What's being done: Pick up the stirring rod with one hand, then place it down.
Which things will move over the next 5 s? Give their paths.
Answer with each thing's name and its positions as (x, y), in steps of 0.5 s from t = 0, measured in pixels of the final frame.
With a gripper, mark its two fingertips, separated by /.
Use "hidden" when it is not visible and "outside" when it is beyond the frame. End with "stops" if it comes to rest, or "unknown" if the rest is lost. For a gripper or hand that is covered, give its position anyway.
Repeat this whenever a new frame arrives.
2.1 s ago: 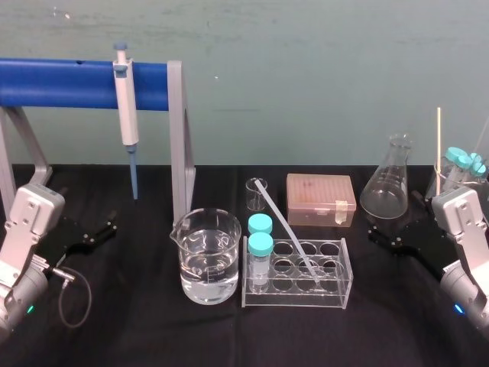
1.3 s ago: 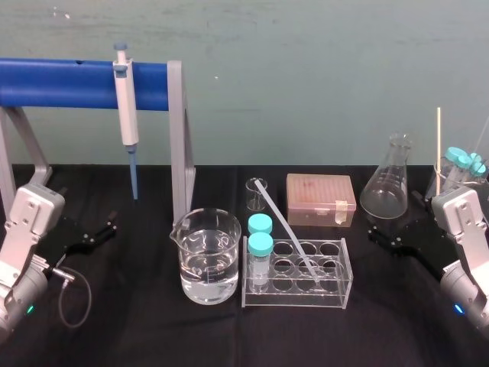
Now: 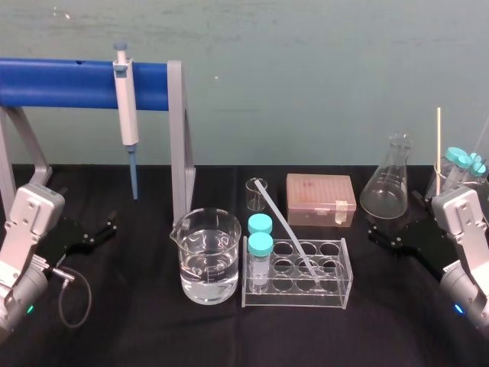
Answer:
robot's right gripper: (368, 217)/(410, 196) (368, 217)/(410, 196) (368, 217)/(410, 196) (368, 217)/(410, 196) (368, 217)/(410, 196) (368, 217)/(410, 196) (362, 191)/(401, 173) (307, 172)/(336, 148) (253, 200)/(276, 172) (244, 214)/(269, 189) (245, 212)/(270, 188)

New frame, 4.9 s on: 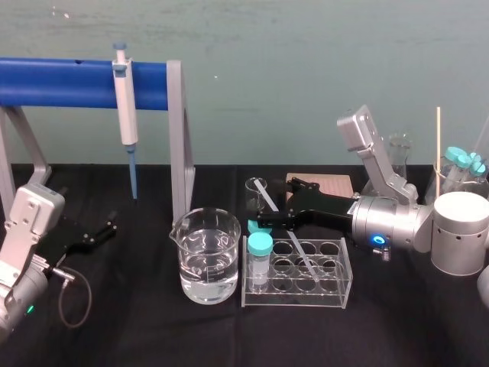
translucent white stirring rod: (288, 232) (288, 232) (288, 231) (294, 223) (316, 190) (339, 156) (357, 131) (355, 135) (355, 138) stops
robot's right gripper: (245, 212)/(270, 188) (247, 210)/(269, 189) (252, 205)/(263, 194) (259, 201)/(261, 199) (274, 166)/(277, 163) (318, 114)/(322, 111) (350, 88)/(354, 86) (349, 92)/(352, 90) (346, 97)/(350, 95) (346, 96)/(349, 94) (342, 97)/(345, 95)

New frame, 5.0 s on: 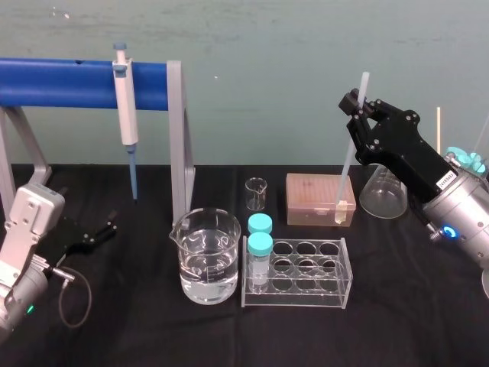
translucent white stirring rod: (351, 138) (351, 139) (350, 141) (349, 141) (350, 143) (347, 147) (342, 156) (330, 186) (320, 188) (308, 201) (304, 213)
robot's right gripper: (342, 97)/(345, 95) (342, 97)/(346, 95) (341, 99)/(345, 97) (340, 100)/(344, 98) (341, 101)/(345, 99) (340, 103)/(344, 101) (336, 110)/(339, 108) (318, 149)/(321, 147) (309, 150)/(312, 147) (296, 164)/(298, 162) (289, 179)/(292, 177)

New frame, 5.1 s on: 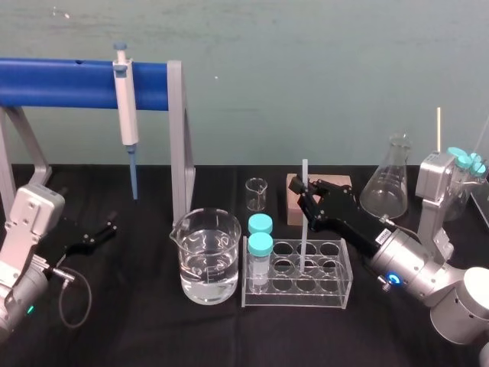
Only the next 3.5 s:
translucent white stirring rod: (303, 216) (303, 221) (297, 222) (297, 224) stops
robot's right gripper: (290, 181)/(293, 179) (289, 186)/(292, 184) (284, 186)/(293, 181) (276, 191)/(299, 175) (302, 166)/(339, 148) (356, 208)/(398, 198) (356, 214)/(397, 205) (356, 212)/(397, 203)

